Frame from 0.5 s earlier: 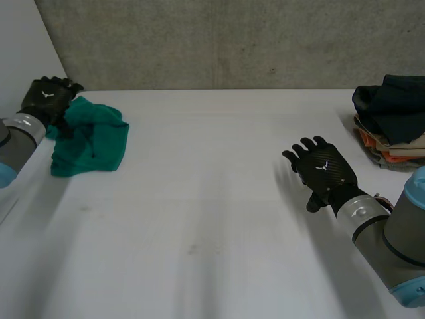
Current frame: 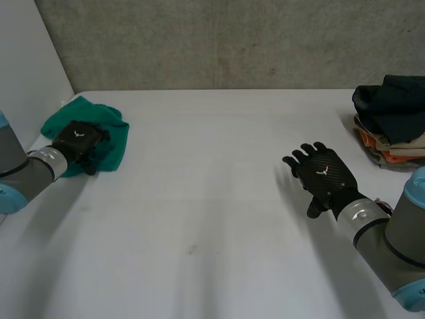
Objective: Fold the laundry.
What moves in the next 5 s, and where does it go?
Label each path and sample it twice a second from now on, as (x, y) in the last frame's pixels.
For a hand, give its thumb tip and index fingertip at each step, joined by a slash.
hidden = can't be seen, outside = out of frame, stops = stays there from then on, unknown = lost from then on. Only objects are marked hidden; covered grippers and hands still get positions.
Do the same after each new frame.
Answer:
green towel: (88, 138) (140, 162) (191, 187) (223, 198) (226, 191) (228, 184) (228, 178) (227, 174) (225, 171) (230, 171) (228, 149)
left black robot hand: (91, 173)/(108, 138) (153, 182)/(167, 135) (216, 192)/(226, 132) (238, 192)/(246, 131) (201, 180)/(207, 135) (164, 168)/(168, 138) (142, 167)/(147, 146) (145, 185)/(155, 163) (147, 203)/(162, 179) (134, 188)/(148, 165) (109, 151)/(120, 128)
right black robot hand: (311, 215)/(284, 159) (323, 214)/(302, 158) (336, 213)/(319, 156) (342, 199)/(329, 148) (339, 168)/(328, 131) (336, 136)/(328, 114) (328, 129)/(320, 114) (312, 159)/(303, 140) (296, 189)/(286, 165) (326, 186)/(314, 161) (344, 150)/(328, 130)

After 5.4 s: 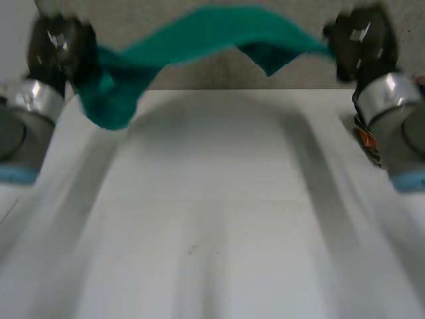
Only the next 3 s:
green towel: (196, 52) (216, 157) (219, 154) (226, 193) (222, 144) (214, 83) (221, 153)
left black robot hand: (85, 78)/(94, 56) (113, 197)/(127, 164) (104, 198)/(114, 166) (85, 225)/(107, 196) (74, 241)/(103, 214) outside (99, 192)/(110, 166)
right black robot hand: (341, 76)/(331, 49) (331, 194)/(315, 170) (345, 191)/(332, 171) (375, 227)/(345, 206) (393, 249)/(353, 226) outside (353, 186)/(337, 167)

